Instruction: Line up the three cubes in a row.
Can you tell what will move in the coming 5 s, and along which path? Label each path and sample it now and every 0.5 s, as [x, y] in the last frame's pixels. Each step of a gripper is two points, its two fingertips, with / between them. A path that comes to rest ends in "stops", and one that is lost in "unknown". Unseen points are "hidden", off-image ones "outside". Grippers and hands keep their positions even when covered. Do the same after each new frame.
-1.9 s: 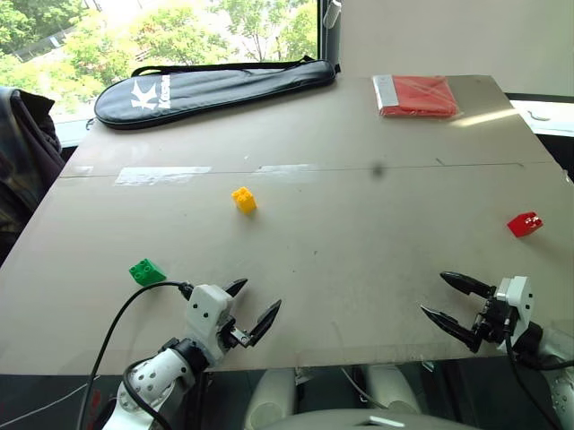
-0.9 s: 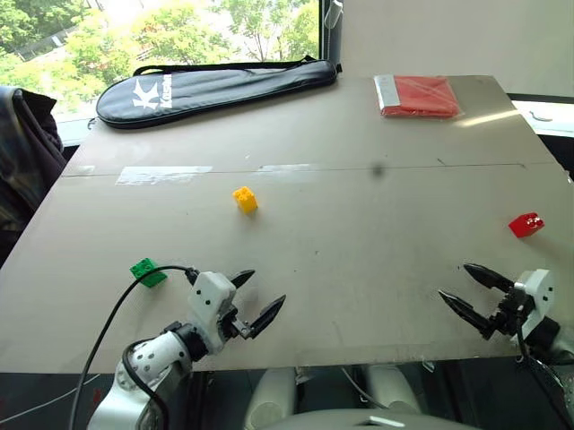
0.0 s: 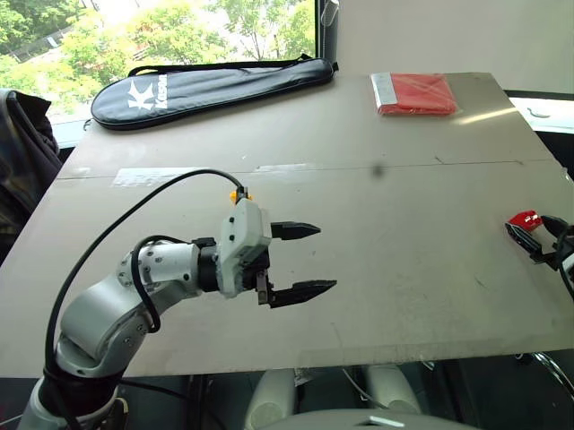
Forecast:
red cube: [525, 223] [517, 224] [435, 240] [398, 245] [391, 236] [393, 236] stops
left gripper: [321, 230]/[337, 282] [319, 242]/[335, 294] [317, 245]/[332, 297] [308, 245]/[319, 298] [287, 233]/[301, 285] [287, 236]/[300, 287] [258, 229]/[287, 264] [245, 238]/[282, 264] [257, 256]/[292, 287] [265, 265]/[296, 304] [274, 275]/[301, 320]
right gripper: [541, 216]/[505, 223] [527, 215]/[509, 219] [444, 228]/[426, 238] [395, 231]/[395, 252] [387, 222]/[388, 243] [387, 219]/[391, 258] [414, 203]/[406, 241] [426, 204]/[412, 240] [418, 219]/[404, 253] [415, 218]/[399, 251] [412, 217]/[395, 249]

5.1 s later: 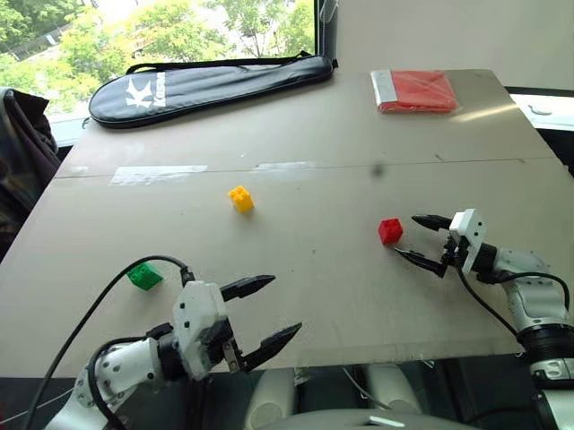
green cube: [147, 273] [147, 273] [147, 273] [147, 273] [170, 260] [228, 227] [312, 232] [346, 234] [352, 234] stops
left gripper: [275, 277]/[302, 323] [177, 281]/[224, 287] [140, 287]/[183, 277] [130, 286]/[167, 272] [157, 267]/[187, 261] [217, 232]/[236, 238] [306, 227]/[312, 244] [341, 227]/[344, 245] [347, 227]/[350, 245] [349, 225]/[353, 247] [349, 217]/[355, 250]
right gripper: [412, 217]/[394, 248] [411, 216]/[405, 258] [406, 225]/[406, 273] [407, 229]/[408, 279] [413, 227]/[412, 276] [422, 224]/[417, 271] [441, 237]/[429, 278] [448, 244]/[431, 283] [450, 245]/[431, 282] stops

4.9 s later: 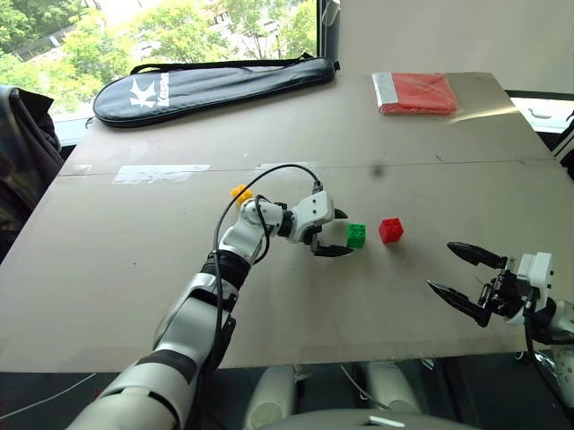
yellow cube: [243, 199] [243, 199] [243, 199] [243, 199] [243, 199] [250, 196] hidden hidden [251, 193] [258, 198] [294, 226]
left gripper: [348, 217]/[353, 251] [352, 216]/[361, 249] [351, 214]/[360, 246] [349, 212]/[357, 246] [295, 183]/[317, 213] [236, 206]/[268, 213] [235, 201]/[270, 201] [237, 193]/[272, 193] [241, 192]/[268, 193] [249, 199]/[269, 201] [288, 219]/[300, 236]
right gripper: [447, 244]/[427, 280] [445, 244]/[426, 282] [446, 246]/[425, 282] [446, 247]/[427, 284] [446, 242]/[428, 280] [438, 231]/[422, 270] [436, 223]/[420, 262] [439, 217]/[420, 254] [439, 215]/[420, 251] [439, 216]/[420, 252] [439, 224]/[421, 260]

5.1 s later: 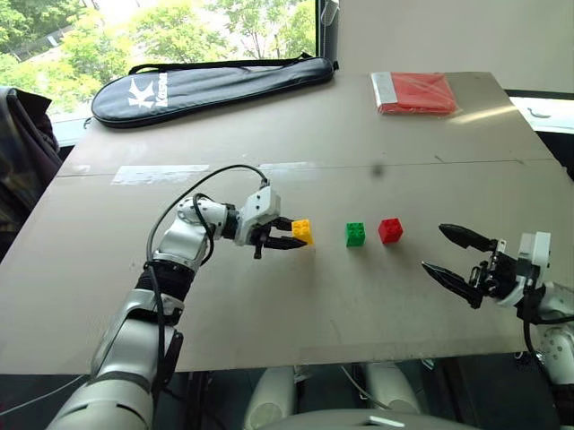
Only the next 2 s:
yellow cube: [302, 232] [317, 234] stops
left gripper: [298, 224]/[308, 244] [313, 224]/[321, 245] [319, 217]/[321, 253] [291, 208]/[298, 245] [267, 225]/[280, 259]
right gripper: [439, 226]/[422, 262] [439, 232]/[422, 269] [439, 231]/[422, 269] [442, 233]/[426, 270] [445, 236]/[429, 271]

